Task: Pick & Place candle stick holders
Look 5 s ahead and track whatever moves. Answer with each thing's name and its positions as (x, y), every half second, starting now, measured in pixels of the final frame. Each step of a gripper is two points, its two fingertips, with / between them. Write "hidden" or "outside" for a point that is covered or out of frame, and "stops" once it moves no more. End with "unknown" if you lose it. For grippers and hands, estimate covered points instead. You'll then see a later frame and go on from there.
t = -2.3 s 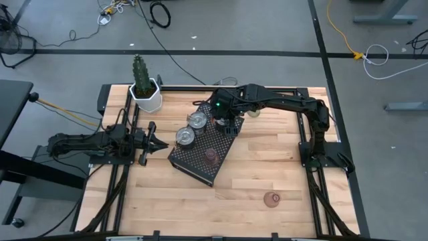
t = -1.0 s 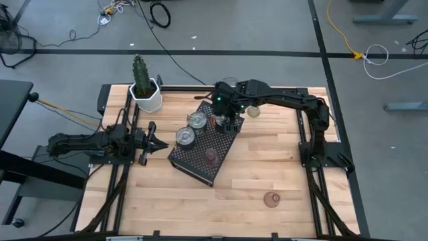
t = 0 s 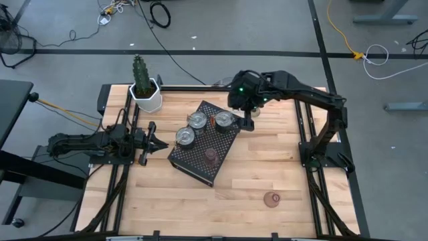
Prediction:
robot's right gripper: (233, 124)/(233, 105) (236, 133)/(235, 116) (236, 134)/(234, 118) (235, 136)/(233, 119) (230, 144)/(228, 127) (231, 144)/(231, 131) (231, 141)/(231, 132) (232, 132)/(233, 129) (233, 130)/(233, 130) (233, 128)/(233, 128) (226, 125)/(226, 124)

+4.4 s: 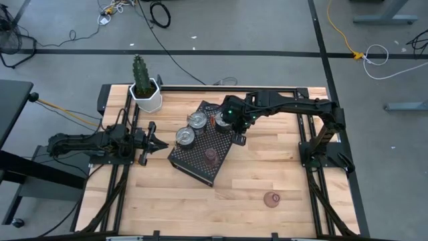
glass jar with clasp lid and dark contents: (224, 122) (221, 120) (218, 118) (218, 118) (218, 118) (216, 117) (215, 116) (215, 115) (212, 114) (210, 112) (210, 111)
robot's right gripper: (233, 130)/(233, 130) (228, 125)/(228, 125) (224, 123)/(224, 123) (225, 126)/(225, 126) (225, 128)/(225, 128) (221, 125)/(221, 125) (218, 122)/(218, 122) (224, 120)/(224, 120) (220, 114)/(220, 114) (220, 120)/(220, 120) (219, 113)/(219, 113)

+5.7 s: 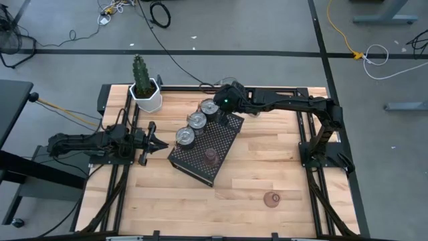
robot's right gripper: (219, 102)/(219, 102) (216, 100)/(216, 100) (215, 102)/(215, 102) (213, 101)/(213, 101) (213, 101)/(213, 101) (217, 96)/(217, 96) (221, 99)/(222, 99) (225, 106)/(225, 106) (231, 117)/(232, 116) (242, 119)/(242, 118) (247, 111)/(247, 110)

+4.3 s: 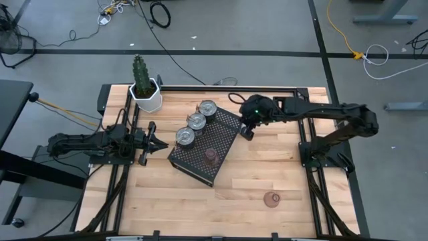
robot's right gripper: (239, 121)/(239, 120) (245, 114)/(246, 113) (250, 105)/(250, 104) (255, 95)/(256, 95) (254, 94)/(255, 94) (256, 96)/(257, 95) (256, 98)/(257, 97) (254, 101)/(260, 96) (255, 107)/(260, 96) (255, 109)/(257, 97) (251, 110)/(252, 97)

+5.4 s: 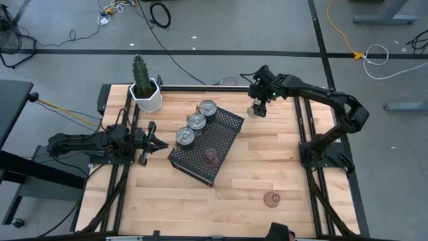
robot's right gripper: (252, 107)/(255, 95) (252, 105)/(256, 94) (252, 108)/(257, 97) (254, 108)/(258, 97) (253, 109)/(257, 99) (254, 107)/(256, 100) (254, 106)/(256, 100) (254, 106)/(256, 101) (257, 109)/(259, 103) (262, 110)/(264, 103) (260, 104)/(262, 97)

